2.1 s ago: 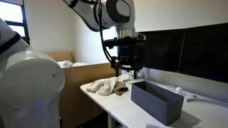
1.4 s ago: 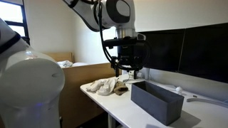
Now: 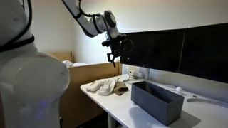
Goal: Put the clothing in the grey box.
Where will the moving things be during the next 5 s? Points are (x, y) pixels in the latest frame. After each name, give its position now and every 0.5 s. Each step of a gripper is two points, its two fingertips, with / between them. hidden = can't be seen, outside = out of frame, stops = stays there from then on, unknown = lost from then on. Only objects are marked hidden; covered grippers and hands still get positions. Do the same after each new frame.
white shirt: (103, 86) (103, 86) (103, 86) (103, 86) (103, 87) (104, 87) (104, 86) (110, 75) (116, 62) (123, 49) (135, 38)
gripper: (128, 63)/(116, 67) (122, 67)/(111, 69) (113, 75)/(103, 75) (109, 79)/(100, 80) (111, 85)/(102, 87) (108, 85)/(104, 86) (107, 81)/(106, 81) (109, 69)/(108, 70) (112, 51)/(111, 51) (124, 30)/(122, 31) (137, 16)/(136, 17)

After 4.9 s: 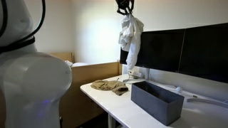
white shirt: (131, 38) (144, 39) (152, 51) (167, 63) (162, 72) (161, 81) (165, 92) (162, 98) (150, 85) (152, 91) (155, 96)
gripper: (133, 18)/(132, 19) (146, 16)/(144, 17) (155, 27)/(154, 28) (168, 38)/(166, 39) (164, 51)/(162, 52) (162, 62)/(160, 63) (167, 79)/(165, 80) (160, 89)/(159, 90) (150, 72)/(149, 73) (153, 83)/(152, 84) (155, 95)/(154, 96)

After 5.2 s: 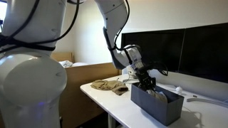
gripper: (156, 95)/(154, 96) (158, 86)/(151, 91) (154, 64)/(144, 71) (133, 57)/(124, 62) (120, 58)/(111, 62) (117, 64)/(111, 68) (117, 71)/(111, 75) (115, 79)/(109, 83) (115, 86)/(109, 90) (113, 88)/(109, 91) (110, 90)/(109, 91)

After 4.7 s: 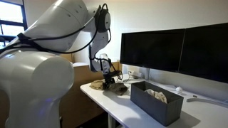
khaki shorts: (109, 87) (108, 87) (107, 82) (117, 65) (129, 50) (146, 54) (154, 70) (156, 80) (156, 88) (156, 94) (154, 98)
gripper: (112, 89)/(109, 91) (109, 89)/(108, 89) (109, 75)/(108, 75) (116, 54)/(116, 55) (131, 40)/(131, 40) (149, 42)/(148, 42) (159, 58)/(158, 58) (158, 67)/(157, 67) (159, 80)/(158, 80) (162, 98)/(161, 98) (163, 110)/(162, 110)

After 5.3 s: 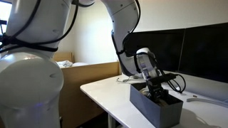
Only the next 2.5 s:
khaki shorts: (154, 98) (155, 99) (159, 103) (160, 105) stops
grey box: (156, 105) (157, 106) (161, 111) (162, 112) stops
gripper: (164, 109)/(162, 110) (175, 104)/(166, 108) (201, 118)/outside outside (176, 62)/(169, 76) (153, 28)/(146, 38)

